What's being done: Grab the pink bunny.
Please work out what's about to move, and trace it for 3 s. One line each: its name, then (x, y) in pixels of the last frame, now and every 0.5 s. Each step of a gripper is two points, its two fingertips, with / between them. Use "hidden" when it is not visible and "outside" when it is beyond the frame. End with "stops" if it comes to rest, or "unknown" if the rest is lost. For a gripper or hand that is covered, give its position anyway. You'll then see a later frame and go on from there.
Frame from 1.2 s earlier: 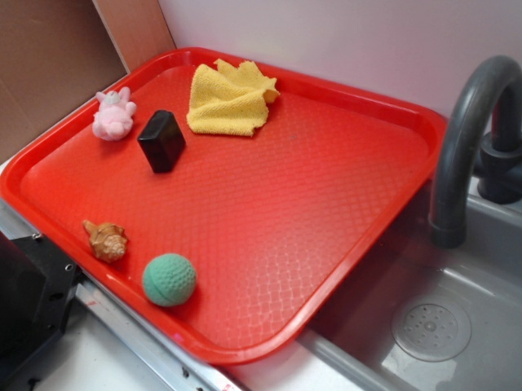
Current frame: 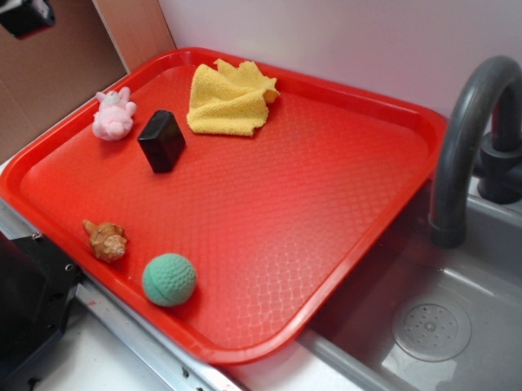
pink plush bunny: (113, 116) (113, 116) (113, 116) (114, 115) (113, 114) (102, 101) (78, 39)
robot's right gripper: outside/(29, 23) (13, 70)/(72, 41) (57, 103)/(108, 75) (88, 133)/(136, 109) (100, 133)/(139, 113) (92, 126)/(126, 114) (70, 58)/(109, 46)

